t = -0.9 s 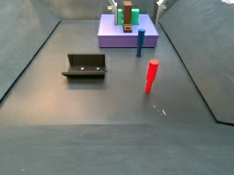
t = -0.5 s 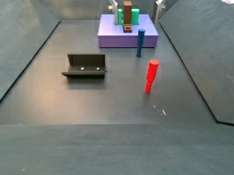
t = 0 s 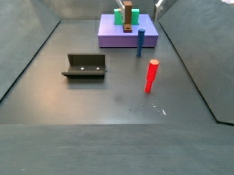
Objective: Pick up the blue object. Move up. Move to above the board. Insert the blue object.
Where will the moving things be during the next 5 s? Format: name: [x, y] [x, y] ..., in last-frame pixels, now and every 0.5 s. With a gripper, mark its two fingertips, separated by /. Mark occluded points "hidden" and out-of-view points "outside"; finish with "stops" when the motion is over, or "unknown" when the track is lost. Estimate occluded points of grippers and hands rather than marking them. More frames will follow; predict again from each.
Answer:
blue cylindrical peg: [140, 42] [140, 42] [140, 42] [140, 42] [139, 42] [138, 41] [137, 40] [139, 33] [141, 19] hidden hidden
gripper: [123, 21]/[152, 20] [126, 26]/[151, 26] [126, 32]/[150, 31] [127, 35]/[151, 34] [134, 37]/[144, 37] [132, 37]/[143, 37] [131, 35]/[141, 35] [132, 37]/[143, 37] [132, 16]/[144, 16] outside outside

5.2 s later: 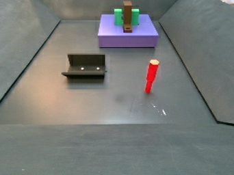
blue cylindrical peg: hidden hidden hidden hidden hidden hidden [125, 1] [125, 3] [125, 6] [125, 9] [125, 10]
gripper: outside outside outside outside outside outside outside outside [120, 0]/outside [120, 5]/[128, 5] [120, 5]/[128, 5]

